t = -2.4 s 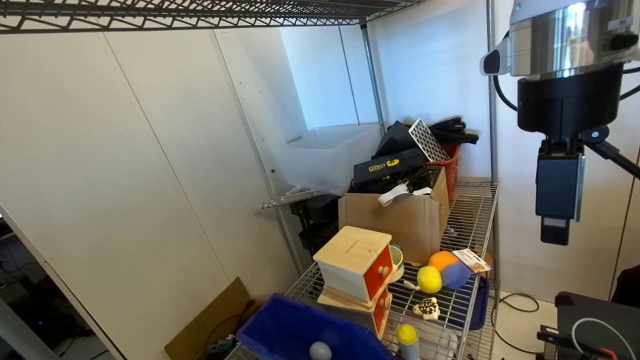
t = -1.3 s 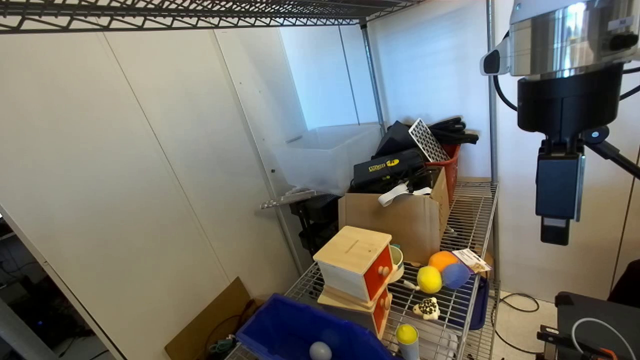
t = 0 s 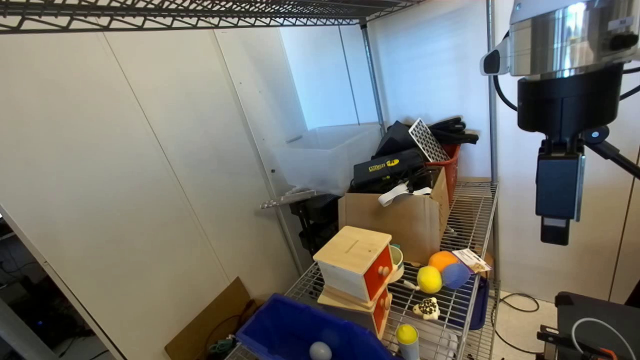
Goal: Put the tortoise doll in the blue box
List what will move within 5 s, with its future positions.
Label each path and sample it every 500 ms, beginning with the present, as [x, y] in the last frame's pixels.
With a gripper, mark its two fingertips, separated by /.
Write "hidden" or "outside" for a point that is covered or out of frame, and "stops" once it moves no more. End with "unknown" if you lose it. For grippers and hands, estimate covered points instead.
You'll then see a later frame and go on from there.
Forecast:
gripper: [560, 201]/[554, 239] [560, 201]/[554, 239] [560, 201]/[554, 239] [560, 201]/[554, 239] [558, 207]/[551, 244] [519, 231]/[504, 265] [488, 244]/[471, 276] [454, 249]/[441, 279] [447, 250]/[438, 280] [451, 252]/[440, 282] [464, 272]/[451, 300]

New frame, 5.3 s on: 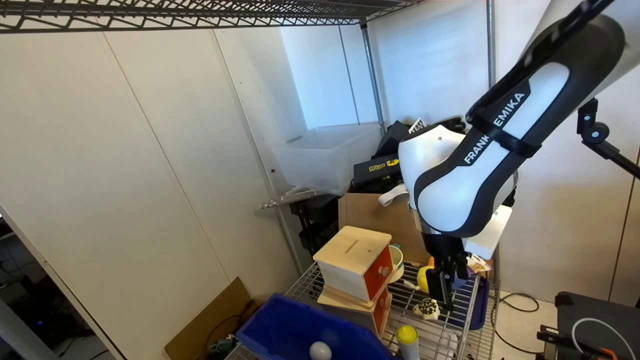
gripper: [464, 279]/[450, 308] [455, 273]/[437, 299] [450, 274]/[435, 301] [450, 274]/[435, 302] [449, 272]/[434, 301] [447, 279]/[432, 307] [448, 284]/[433, 313] [441, 283]/[426, 311] [436, 285]/[424, 314] [440, 284]/[426, 312] [442, 283]/[427, 309]

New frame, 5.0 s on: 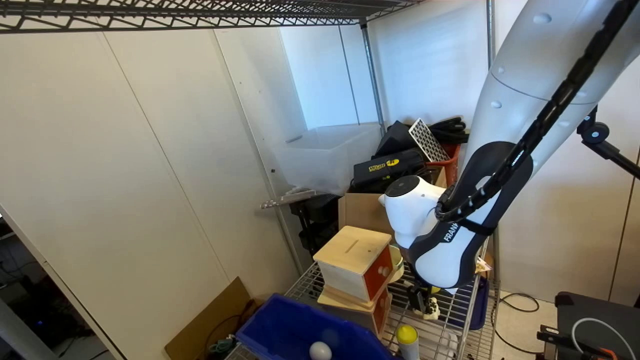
tortoise doll: [427, 309] [427, 309] [427, 309] [427, 309] [428, 310] [422, 305] [412, 290] [413, 283] [417, 280] [416, 282] [413, 286]
gripper: [442, 283]/[427, 309] [437, 286]/[422, 311] [436, 291]/[421, 317] [438, 300]/[426, 324] [436, 310]/[431, 319] [429, 309]/[428, 311] [420, 293]/[419, 295] [422, 284]/[421, 286] [424, 277]/[423, 279] [422, 278]/[421, 280] [419, 284]/[418, 286]

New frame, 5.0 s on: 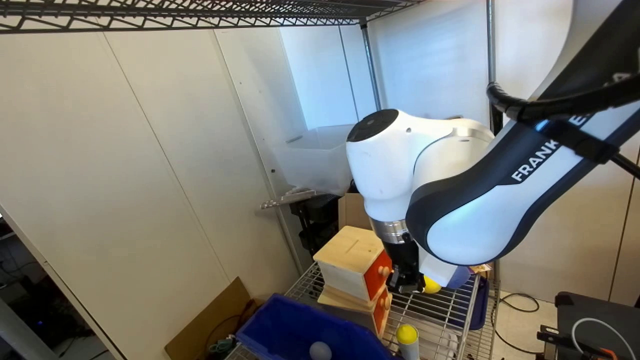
tortoise doll: [413, 286] [407, 290] [390, 293] [383, 271] [385, 246] [390, 235] [395, 225] [397, 220] [399, 215] [394, 213] [389, 235]
gripper: [419, 284]/[418, 286] [413, 290]/[412, 292] [395, 294]/[393, 296] [384, 275]/[382, 277] [387, 250]/[385, 251] [393, 234]/[391, 236] [398, 227]/[396, 228] [404, 223]/[402, 224] [403, 217]/[401, 218] [396, 213]/[394, 213] [392, 239]/[390, 240]

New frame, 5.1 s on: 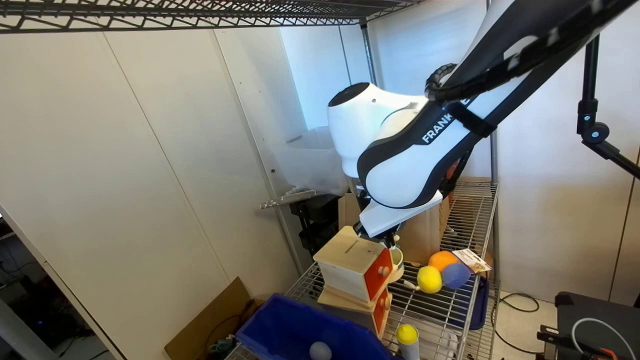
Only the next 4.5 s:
tortoise doll: [388, 238] [378, 255] [363, 284] [366, 334] hidden hidden hidden hidden hidden hidden
gripper: [391, 242]/[389, 244] [382, 257]/[380, 258] [367, 285]/[365, 287] [364, 305]/[357, 314] [369, 298]/[347, 329] [399, 295]/[374, 337] [430, 289]/[409, 335] [440, 264]/[411, 302] [449, 241]/[414, 270] [452, 244]/[417, 274]

